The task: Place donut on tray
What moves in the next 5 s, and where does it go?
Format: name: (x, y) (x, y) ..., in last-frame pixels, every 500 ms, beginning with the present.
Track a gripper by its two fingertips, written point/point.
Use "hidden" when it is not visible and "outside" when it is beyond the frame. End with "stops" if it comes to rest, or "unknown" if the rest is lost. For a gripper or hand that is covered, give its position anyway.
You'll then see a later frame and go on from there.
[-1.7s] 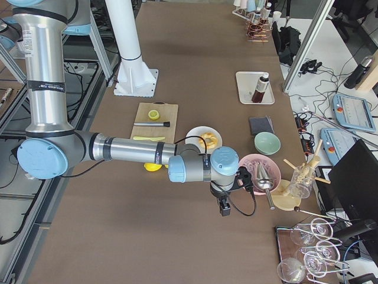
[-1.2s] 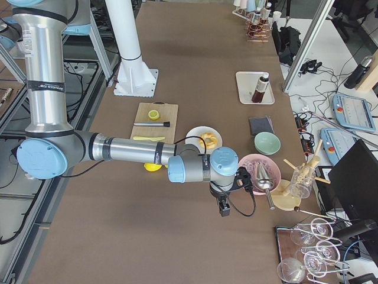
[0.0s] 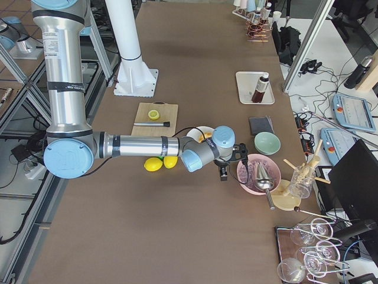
white plate: (204, 141) (204, 141) (204, 141) (204, 139) (205, 137) (207, 118) (209, 94) (211, 72) (211, 69) (211, 67) (211, 64)
golden twisted donut: (208, 140) hidden hidden hidden hidden hidden hidden (215, 73) (215, 71) (215, 68) (214, 66)
left gripper: (224, 180)/(223, 176) (216, 173)/(216, 169) (208, 167)/(208, 162) (208, 161)/(208, 157) (209, 155)/(208, 152) (208, 133)/(208, 131) (208, 107)/(207, 105) (207, 83)/(207, 81) (206, 80)/(206, 79) (205, 78)/(205, 76) (204, 76)/(204, 74)
right gripper: outside outside outside outside outside outside outside (208, 39)/(208, 36) (208, 42)/(208, 39) (207, 45)/(207, 42) (207, 48)/(207, 45)

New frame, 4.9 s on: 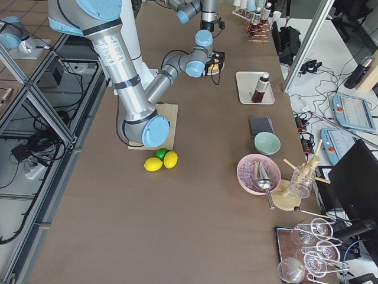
white plate: (211, 64) (210, 64) (210, 64) (222, 62) (234, 65) (245, 72) (251, 77) (251, 80) stops
golden twisted donut: (214, 66) (214, 65) (213, 65) (226, 63) (238, 66) (249, 72) (255, 77) (255, 80) stops
left gripper: (204, 76)/(204, 75) (203, 76)/(203, 73) (202, 75)/(202, 72) (206, 83)/(206, 79) (208, 97)/(208, 93) (207, 116)/(207, 112) (206, 128)/(206, 124) (206, 131)/(206, 127) (206, 135)/(206, 131) (210, 140)/(210, 136) (217, 160)/(216, 155)
right gripper: (207, 47)/(207, 45) (206, 50)/(206, 47) (206, 52)/(206, 50) (217, 52)/(217, 51) (229, 56)/(228, 55) (239, 63)/(239, 61) (245, 68)/(245, 66) (246, 71)/(245, 69) (245, 70)/(244, 68) (240, 60)/(240, 58) (227, 33)/(227, 31)

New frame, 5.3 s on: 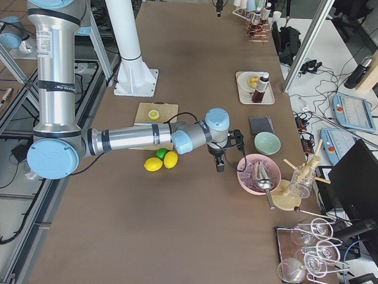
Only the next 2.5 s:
left gripper: (221, 172)/(220, 166) (222, 195)/(221, 189) (222, 202)/(221, 196) (221, 201)/(220, 195) stops

